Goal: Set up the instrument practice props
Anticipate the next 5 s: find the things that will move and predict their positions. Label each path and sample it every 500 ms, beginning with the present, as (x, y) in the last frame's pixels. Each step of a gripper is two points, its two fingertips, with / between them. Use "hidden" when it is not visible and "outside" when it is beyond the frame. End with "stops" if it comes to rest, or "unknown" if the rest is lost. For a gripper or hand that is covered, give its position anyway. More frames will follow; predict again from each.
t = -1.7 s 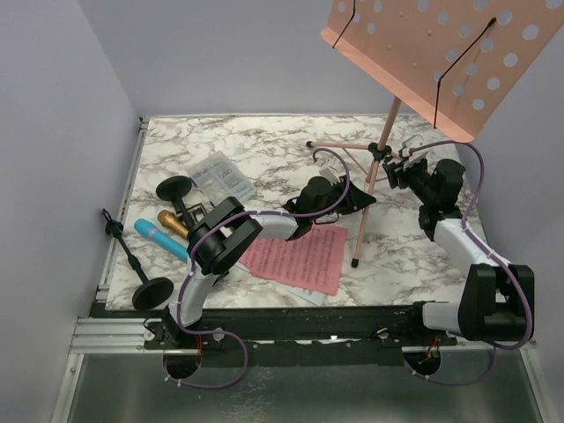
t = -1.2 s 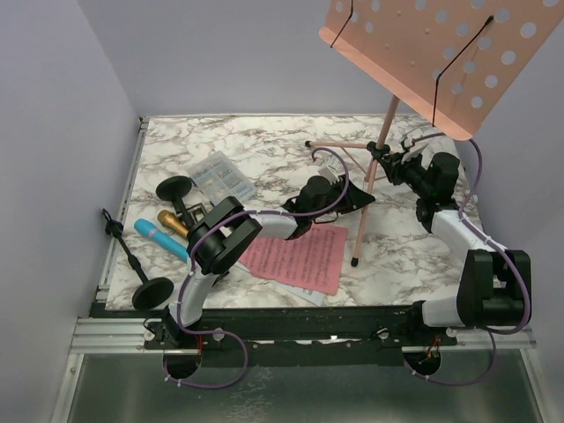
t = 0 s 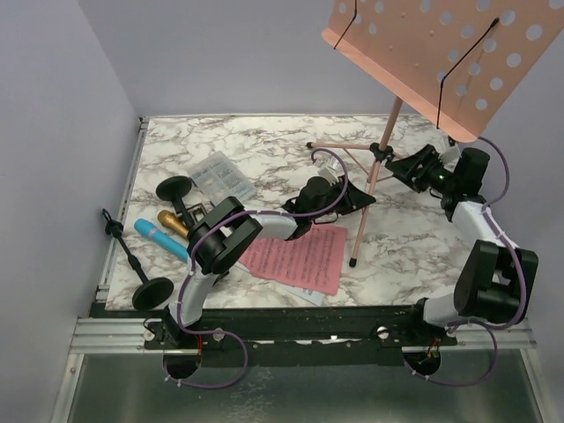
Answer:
pink music stand: (440, 73) (438, 72) (421, 69) (403, 66) (383, 67) (375, 69) (375, 71) (375, 71) (368, 69) (357, 66) (350, 65)
robot's left gripper: (370, 201)/(373, 200) (370, 202)/(373, 201) (359, 199)/(362, 197) (321, 226)/(339, 219) (293, 227)/(311, 220) (267, 180)/(285, 171) (290, 171)/(307, 178) (311, 171)/(321, 180) (309, 178)/(313, 182) (304, 173)/(309, 176) (302, 171)/(308, 175)
robot's right gripper: (387, 165)/(394, 174) (362, 174)/(374, 179) (354, 172)/(357, 172) (349, 173)/(352, 172) (334, 187)/(336, 185) (337, 191)/(339, 189) (337, 193)/(339, 191) (338, 195)/(340, 193) (337, 190)/(339, 188) (334, 184)/(339, 180) (335, 193)/(350, 183)

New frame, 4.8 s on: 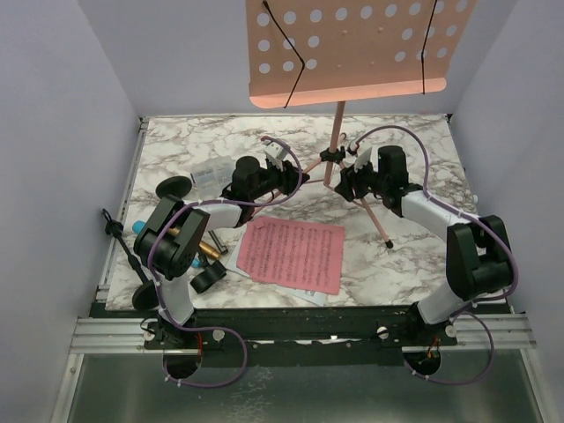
pink sheet music: (292, 254) (293, 255) (293, 255) (293, 255) (293, 255) (294, 255) (295, 255) (295, 255) (296, 254) (294, 244) (304, 268)
robot's left gripper: (302, 171)/(307, 174) (296, 172)/(310, 179) (292, 163)/(311, 171) (266, 179)/(286, 179) (274, 245)/(291, 238) (274, 255)/(292, 245) (271, 258)/(289, 247) (271, 259)/(289, 248) (272, 258)/(290, 247) (283, 214)/(304, 216) (287, 206)/(302, 232)
robot's right gripper: (334, 189)/(346, 181) (337, 188)/(357, 176) (340, 192)/(362, 180) (321, 206)/(342, 197) (317, 261)/(340, 266) (326, 270)/(343, 280) (328, 271)/(340, 279) (329, 269)/(340, 276) (337, 272)/(337, 272) (323, 242)/(323, 242) (323, 259)/(323, 259)

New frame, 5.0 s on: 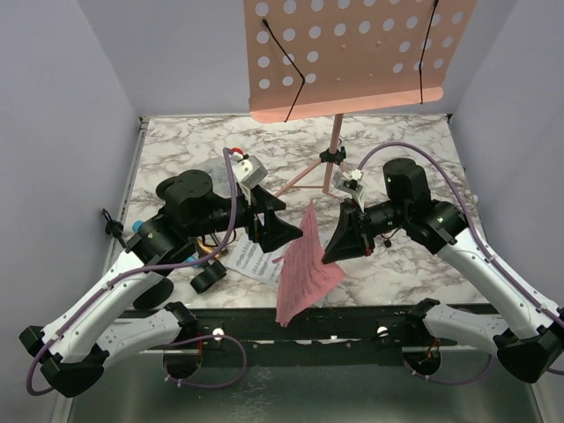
pink sheet music: (304, 269) (321, 284) (323, 290) (323, 293) (317, 292) (297, 275) (284, 230) (286, 222) (287, 213) (293, 203) (302, 190)
robot's left gripper: (287, 206)/(302, 232) (299, 220)/(312, 238) (317, 217)/(313, 237) (332, 241)/(320, 256) (318, 256)/(310, 266) (295, 250)/(295, 250) (274, 212)/(274, 212) (271, 210)/(271, 210) (273, 196)/(273, 196) (275, 183)/(275, 183) (276, 181)/(276, 181)
robot's right gripper: (322, 259)/(322, 259) (332, 272)/(332, 272) (334, 277)/(334, 277) (338, 282)/(338, 282) (338, 281)/(338, 281) (331, 268)/(330, 260) (314, 254)/(323, 239) (314, 238)/(317, 220) (327, 230)/(324, 217) (325, 218)/(319, 212) (327, 206)/(327, 205)

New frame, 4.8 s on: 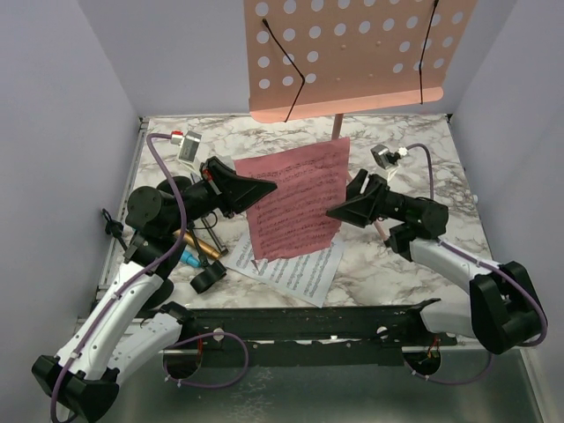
pink sheet music: (295, 199) (314, 175) (329, 95) (344, 66) (359, 39) (356, 35) (349, 34) (345, 34) (344, 32) (344, 31) (322, 36)
robot's left gripper: (275, 182)/(275, 182) (272, 168)/(276, 175) (255, 114)/(270, 127) (281, 96)/(294, 100) (298, 83)/(312, 87) (293, 74)/(304, 75) (298, 74)/(305, 73) (300, 71)/(304, 71) (304, 71)/(304, 71) stops
robot's right gripper: (328, 210)/(321, 203) (343, 182)/(343, 182) (362, 108)/(362, 108) (392, 60)/(393, 59) (397, 29)/(398, 29) (388, 30)/(388, 30) (389, 24)/(389, 24) (383, 25)/(383, 25) (381, 24)/(381, 24) (380, 21)/(380, 21) (358, 26)/(358, 26)

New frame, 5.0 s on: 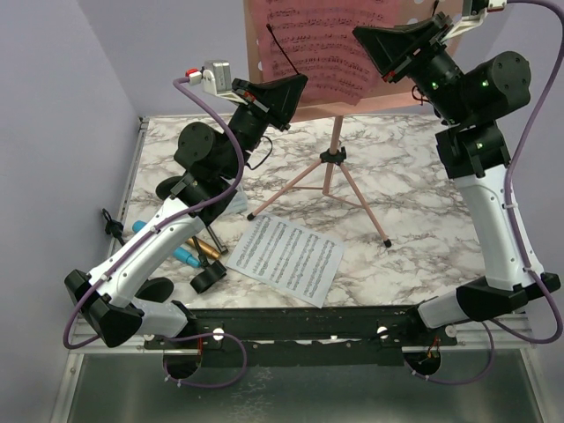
pink sheet music: (322, 36) (311, 41) (310, 42) (306, 46) (302, 49) stops
robot's left gripper: (304, 75)/(304, 75) (304, 75)/(304, 75) (300, 76)/(307, 77) (279, 82)/(300, 86) (250, 114)/(271, 123) (238, 164)/(257, 173) (265, 230)/(284, 221) (271, 263)/(288, 249) stops
robot's right gripper: (358, 26)/(358, 26) (345, 33)/(345, 32) (343, 34)/(343, 34) (341, 39)/(348, 34) (359, 76)/(383, 64) (350, 172)/(366, 158) (319, 227)/(331, 223) (329, 247)/(348, 255) (325, 249)/(341, 260) (316, 245)/(328, 256) (313, 244)/(319, 251)

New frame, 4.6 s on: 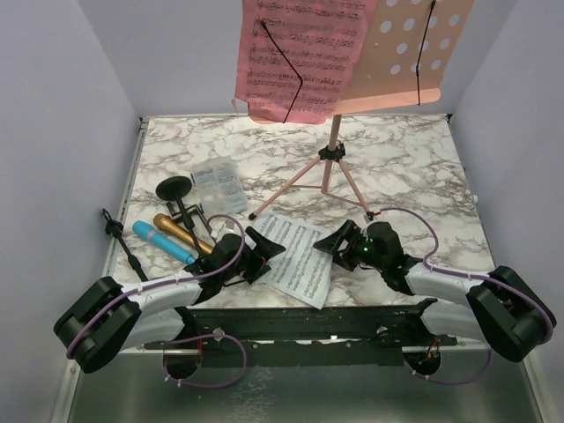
pink sheet music: (300, 52) (300, 52) (300, 52) (300, 52) (300, 52) (300, 52) (300, 52) (300, 52) (300, 52) (298, 55) (291, 59)
white sheet music: (286, 258) (294, 247) (301, 236) (317, 264) (300, 290) (296, 282) (269, 260) (244, 244) (243, 244) (239, 228) (276, 188)
robot's left gripper: (270, 266)/(284, 248) (270, 267)/(284, 248) (275, 253)/(287, 240) (281, 212)/(295, 232) (313, 251)/(316, 264) (316, 267)/(316, 267) (286, 233)/(286, 233) (251, 221)/(251, 221) (247, 221)/(247, 221) (240, 214)/(240, 214) (238, 183)/(238, 183)
robot's right gripper: (315, 244)/(326, 255) (315, 246)/(318, 249) (322, 225)/(322, 225) (324, 254)/(324, 254) (327, 269)/(327, 268) (326, 268)/(325, 267) (326, 226)/(349, 218) (346, 188)/(366, 190) (337, 165)/(348, 165) (334, 172)/(339, 171) (331, 181)/(334, 180)

